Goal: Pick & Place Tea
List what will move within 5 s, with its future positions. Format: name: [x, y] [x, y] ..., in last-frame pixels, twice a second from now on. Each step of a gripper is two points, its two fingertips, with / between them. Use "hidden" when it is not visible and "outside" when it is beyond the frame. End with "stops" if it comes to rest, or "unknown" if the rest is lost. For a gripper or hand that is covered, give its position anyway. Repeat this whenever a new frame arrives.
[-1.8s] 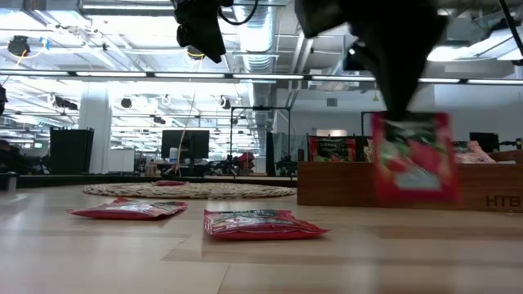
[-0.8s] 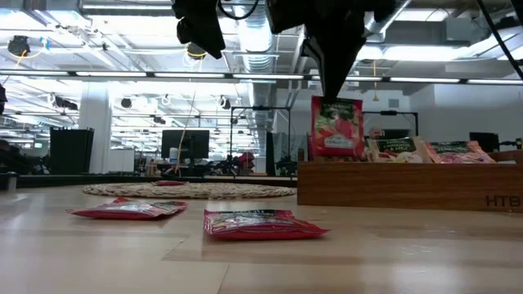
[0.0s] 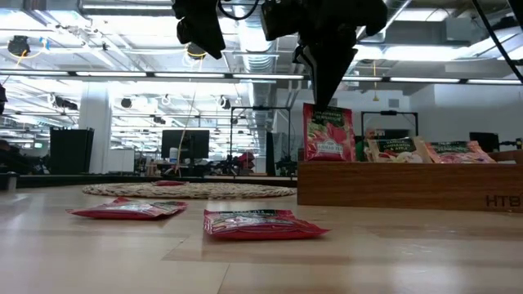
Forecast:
red strawberry tea packet: [329, 135] [330, 159] [330, 169] stops
robot's left gripper: [223, 58]/[226, 50] [223, 58]/[226, 50] [224, 58]/[226, 50] [228, 69]/[232, 67] [208, 128]/[216, 128] [186, 158]/[194, 158] [183, 158]/[191, 159] [186, 158]/[194, 159] [196, 159]/[203, 158] [183, 159]/[192, 158] [172, 179]/[183, 178]
robot's right gripper: [323, 109]/[323, 109] [323, 109]/[321, 110] [347, 102]/[343, 102] [388, 64]/[385, 64] [407, 58]/[405, 61] [410, 65]/[407, 67] [406, 67]/[405, 70] [402, 39]/[399, 43] [419, 5]/[412, 13] outside/[423, 5] outside/[422, 4]

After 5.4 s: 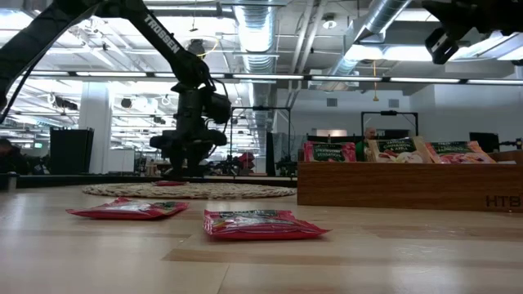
red strawberry tea packet: [169, 183] [168, 182] [169, 181] [175, 183] [177, 183] [177, 182] [183, 183] stops
robot's left gripper: [178, 178]/[189, 178] [165, 187]/[177, 188] [168, 188]/[178, 188] [174, 177]/[181, 177] [175, 187]/[182, 187] [175, 191]/[180, 192] [183, 185]/[186, 186] [185, 180]/[188, 181] [193, 180]/[195, 181] [191, 179]/[194, 180] [189, 189]/[193, 189]

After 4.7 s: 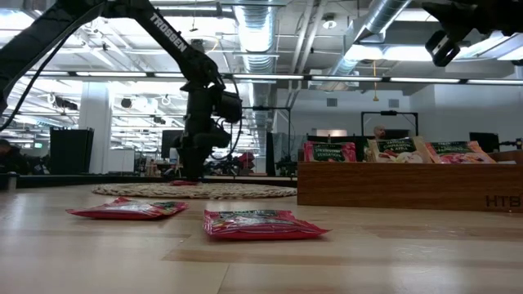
red strawberry tea packet: [185, 183] [186, 181] [188, 181] [189, 181] [197, 176] [201, 156] [230, 103] [279, 51] [300, 36] stops
robot's left gripper: [190, 180]/[194, 181] [190, 190]/[194, 190] [192, 189]/[193, 190] [195, 186]/[195, 186] [199, 173]/[199, 173] [202, 145]/[202, 145] [223, 94]/[223, 94] [279, 33]/[279, 33] [293, 20]/[293, 20] stops
robot's right gripper: outside/[422, 6] outside/[422, 4] outside/[422, 4] outside/[422, 4] outside/[422, 4] outside/[422, 4] outside/[422, 4] outside/[422, 3] outside outside [351, 18]/[349, 26]

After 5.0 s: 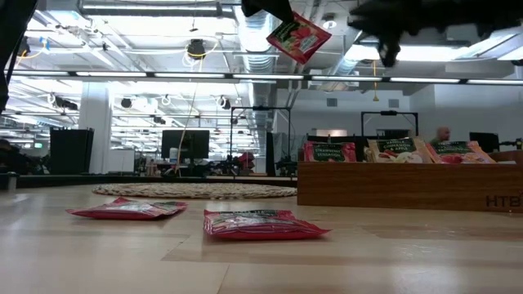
red strawberry tea packet: [299, 38] [296, 39] [299, 38] [302, 38] [302, 38] [302, 36] [315, 46] [326, 93] [326, 118] [323, 129] [321, 131]
robot's left gripper: [292, 21]/[292, 21] [290, 22]/[290, 22] [290, 22]/[290, 22] [295, 19]/[295, 19] [296, 17]/[296, 17] [287, 28]/[290, 23] [255, 39]/[257, 35] [258, 35]/[259, 28] stops
robot's right gripper: [351, 18]/[349, 26] [322, 5]/[319, 21] [298, 19]/[296, 37] [296, 23]/[295, 33] [295, 25]/[295, 25] [295, 24]/[295, 24] [308, 35]/[308, 35] [325, 76]/[325, 76] [325, 107]/[325, 107] [320, 115]/[320, 115] [317, 116]/[318, 117]

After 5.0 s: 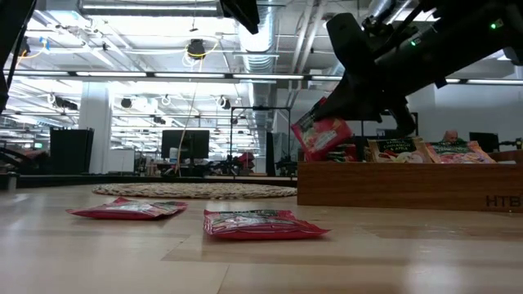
red strawberry tea packet: [321, 131] [335, 174] stops
robot's left gripper: [258, 34]/[259, 26] [258, 34]/[259, 26] [236, 42]/[233, 29] [253, 64]/[255, 49] [250, 95]/[254, 83] [233, 99]/[238, 86] [201, 131]/[208, 124] [164, 177]/[169, 173] [163, 180]/[165, 177] [161, 185]/[164, 183] [156, 193]/[157, 194]
robot's right gripper: [317, 116]/[318, 117] [307, 116]/[318, 127] [326, 37]/[331, 46] [418, 12]/[415, 21] [472, 32]/[467, 38] [476, 34]/[470, 40] [474, 24]/[467, 31] [472, 22]/[465, 30] [464, 27]/[457, 35] stops

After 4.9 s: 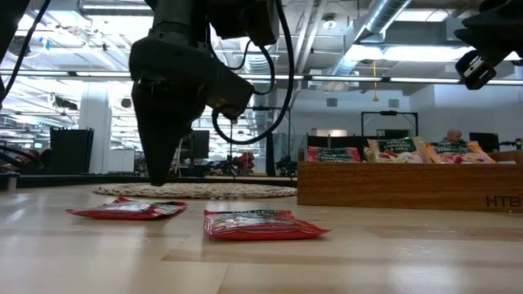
red strawberry tea packet: [129, 209] [133, 206] [165, 187] [252, 121] [329, 69] [347, 91] [349, 96] [348, 98] [344, 100] stops
robot's left gripper: [160, 186]/[162, 184] [140, 224]/[138, 229] [159, 208]/[159, 208] [250, 102]/[250, 102] [322, 52]/[322, 52] [337, 83]/[337, 83] [340, 82]/[340, 82] [336, 84]/[336, 84] [335, 85]/[335, 85] stops
robot's right gripper: [463, 26]/[457, 33] [464, 25]/[457, 33] [464, 25]/[457, 33] [464, 24]/[457, 32] [463, 25]/[456, 33] [459, 34]/[454, 41] [451, 30]/[445, 38] [408, 41]/[398, 61] [367, 48]/[358, 70] [345, 63]/[339, 82] [340, 78]/[339, 81]

